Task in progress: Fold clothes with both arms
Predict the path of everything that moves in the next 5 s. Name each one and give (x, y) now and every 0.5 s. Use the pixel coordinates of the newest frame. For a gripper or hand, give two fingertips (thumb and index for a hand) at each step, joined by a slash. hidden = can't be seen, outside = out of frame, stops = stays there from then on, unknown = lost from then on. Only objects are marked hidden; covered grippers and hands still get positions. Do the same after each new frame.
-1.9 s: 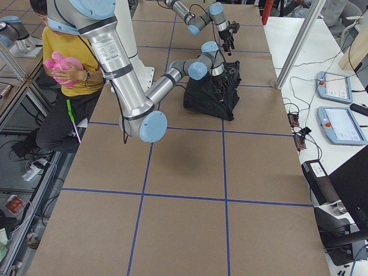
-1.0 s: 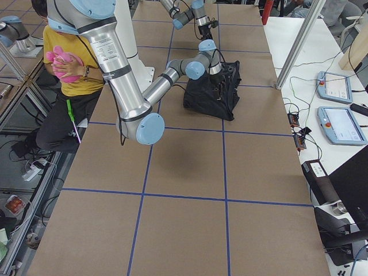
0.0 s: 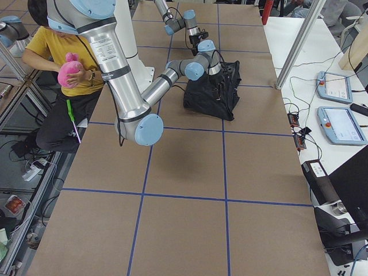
black garment: (213, 90) (214, 86) (214, 82) (222, 75) (229, 67) stops
hand on the right: (78, 66)/(67, 74) (79, 61)/(69, 67) (80, 57)/(72, 61) (78, 58)/(68, 62) (75, 60)/(64, 64) (71, 58)/(60, 62) (68, 55)/(56, 55) (67, 55)/(55, 56) (70, 57)/(57, 59) (72, 56)/(60, 61) (71, 56)/(59, 58)
robot's left gripper: (201, 59)/(197, 62) (200, 60)/(199, 61) (208, 54)/(208, 54) (227, 44)/(227, 44) (243, 45)/(242, 45) (247, 40)/(245, 44) (245, 35)/(240, 42) stops
robot's right gripper: (223, 92)/(220, 102) (223, 91)/(220, 102) (223, 91)/(220, 101) (222, 90)/(219, 100) (222, 89)/(219, 99) (222, 85)/(219, 96) (229, 78)/(226, 88) (229, 76)/(225, 87) (226, 78)/(223, 87) (225, 81)/(223, 88) (225, 82)/(223, 88)

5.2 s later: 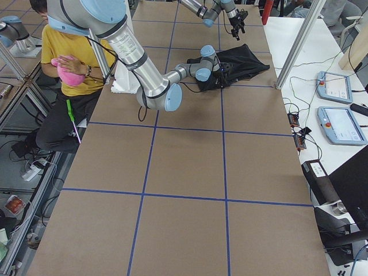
black garment: (229, 67) (229, 67) (229, 67) (222, 70) (218, 72) (215, 74) (212, 76) stops
pink plush toy: (70, 71) (67, 67) (65, 63) (68, 68) (68, 68) (67, 67) stops
robot's right gripper: (225, 81)/(223, 88) (225, 82)/(224, 84) (224, 81)/(224, 81) (211, 78)/(211, 78) (197, 82)/(197, 82) (196, 85)/(196, 85) (198, 85)/(198, 86) (202, 78)/(200, 87) (209, 71)/(207, 80) (216, 74)/(215, 79) (217, 75)/(217, 78)

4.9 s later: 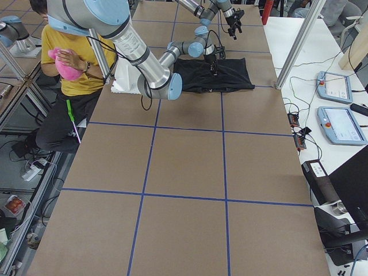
pink plush toy: (68, 65) (66, 63) (64, 61) (64, 58) (65, 60) (66, 62) stops
robot's right gripper: (217, 75)/(217, 77) (216, 76)/(215, 79) (215, 77)/(215, 78) (216, 77)/(216, 77) (217, 81)/(217, 81) (212, 90)/(212, 90) (212, 86)/(211, 90) (203, 77)/(201, 85) (192, 81)/(191, 86) stops

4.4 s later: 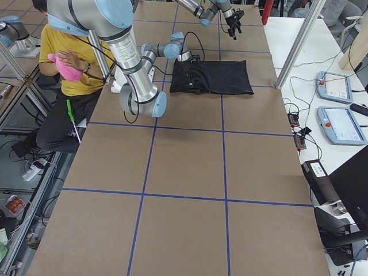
hand on the right: (68, 51)/(56, 52) (69, 51)/(58, 54) (70, 51)/(61, 56) (71, 52)/(61, 56) (71, 51)/(59, 55) (73, 52)/(62, 58) (75, 55)/(66, 61) (74, 54)/(65, 59) (73, 53)/(64, 57) (73, 52)/(66, 57) (72, 53)/(63, 56)
robot's left gripper: (240, 35)/(235, 41) (240, 35)/(235, 41) (240, 35)/(235, 41) (240, 35)/(235, 41) (239, 35)/(235, 41) (240, 35)/(235, 41) (240, 35)/(235, 41) (240, 35)/(235, 41) (231, 35)/(228, 39) (209, 42)/(207, 43) (186, 53)/(186, 53)
robot's right gripper: (192, 84)/(192, 88) (192, 82)/(192, 85) (193, 83)/(193, 86) (194, 85)/(194, 86) (194, 84)/(194, 84) (194, 83)/(194, 83) (186, 88)/(186, 88) (187, 86)/(187, 88) (186, 73)/(184, 80) (178, 72)/(173, 82) (176, 70)/(170, 81)

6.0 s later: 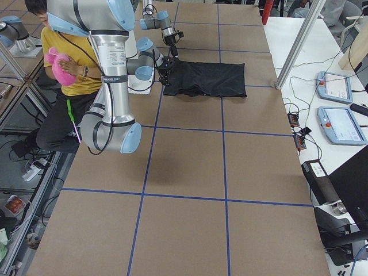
robot's right gripper: (176, 73)/(171, 85) (176, 72)/(171, 85) (176, 72)/(171, 84) (178, 72)/(173, 85) (186, 73)/(180, 84) (187, 80)/(180, 89) (184, 81)/(177, 90) (181, 82)/(175, 90) (181, 84)/(174, 92) (181, 83)/(175, 90) (183, 81)/(177, 88)

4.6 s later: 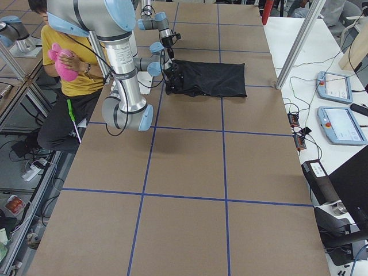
black garment: (206, 79) (207, 79) (207, 79) (207, 78) (199, 79) (189, 79) (186, 81) (191, 83) (196, 85) (198, 86) (200, 86)
pink plush toy: (66, 63) (66, 65) (66, 65) (66, 64) (66, 64) (66, 64) (66, 64) (66, 63) (66, 64) (68, 69) (69, 75)
hand on the right: (71, 51)/(59, 55) (71, 53)/(60, 57) (71, 53)/(60, 56) (71, 52)/(59, 56) (71, 52)/(60, 56) (72, 52)/(60, 56) (72, 52)/(60, 56) (72, 51)/(60, 55) (72, 52)/(60, 56) (75, 62)/(66, 68) (78, 72)/(71, 79)
robot's left gripper: (173, 65)/(173, 65) (173, 65)/(173, 65) (173, 65)/(173, 65) (173, 64)/(173, 64) (169, 56)/(169, 56) (162, 45)/(162, 45) (170, 52)/(170, 52) (185, 57)/(185, 57) (196, 64)/(196, 64) (202, 65)/(202, 65) (205, 64)/(205, 65)
robot's right gripper: (182, 82)/(176, 89) (183, 81)/(178, 88) (182, 82)/(181, 84) (182, 81)/(182, 82) (175, 80)/(175, 81) (157, 72)/(156, 73) (168, 71)/(167, 72) (186, 71)/(186, 73) (196, 75)/(195, 76) (203, 76)/(203, 77) (208, 80)/(208, 81)

